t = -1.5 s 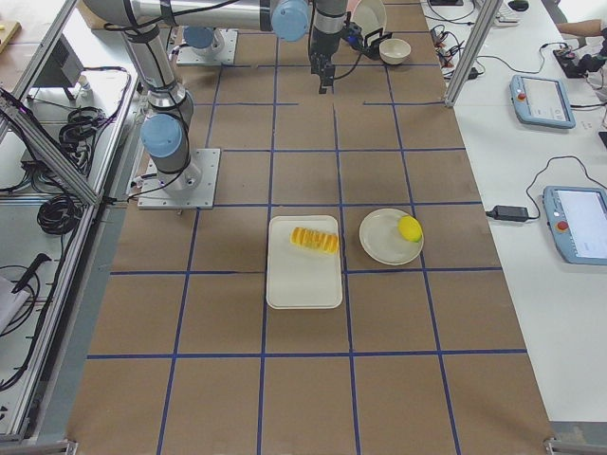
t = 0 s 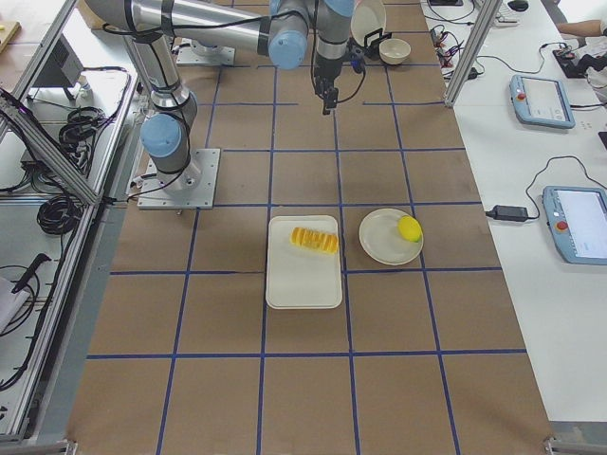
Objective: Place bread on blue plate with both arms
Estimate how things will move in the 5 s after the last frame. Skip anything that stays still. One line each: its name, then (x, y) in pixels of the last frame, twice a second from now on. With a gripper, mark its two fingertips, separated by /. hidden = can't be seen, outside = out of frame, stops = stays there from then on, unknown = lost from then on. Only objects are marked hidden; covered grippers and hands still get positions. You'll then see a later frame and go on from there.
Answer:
yellow-orange striped bread: (315, 240) (315, 240) (315, 240) (315, 240) (315, 240) (316, 235) (321, 217) (323, 181) (323, 134) (318, 104) (314, 94)
robot gripper: (326, 115)/(332, 108) (321, 169)/(325, 160) (316, 223)/(318, 211) (314, 250)/(315, 238) (315, 249)/(317, 238) (316, 242)/(318, 234) (321, 222)/(322, 214) (322, 184)/(325, 177) (322, 137)/(324, 131) (317, 107)/(319, 101) (312, 96)/(314, 90)

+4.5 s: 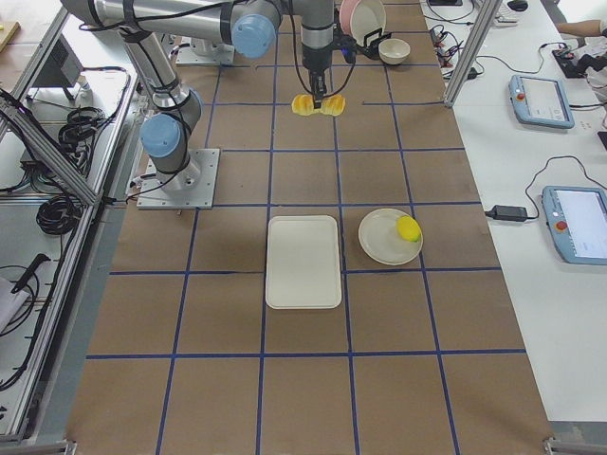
yellow-orange striped bread: (319, 105) (314, 94) (310, 83) (312, 79) (322, 81) (321, 86) (317, 91) (313, 95) stops
blue plate: hidden hidden hidden (321, 78) (311, 99) stops
robot gripper: (318, 108)/(320, 101) (313, 97)/(315, 91) (308, 86)/(310, 80) (311, 82)/(313, 76) (321, 84)/(323, 78) (320, 88)/(322, 83) (317, 93)/(318, 88) stops

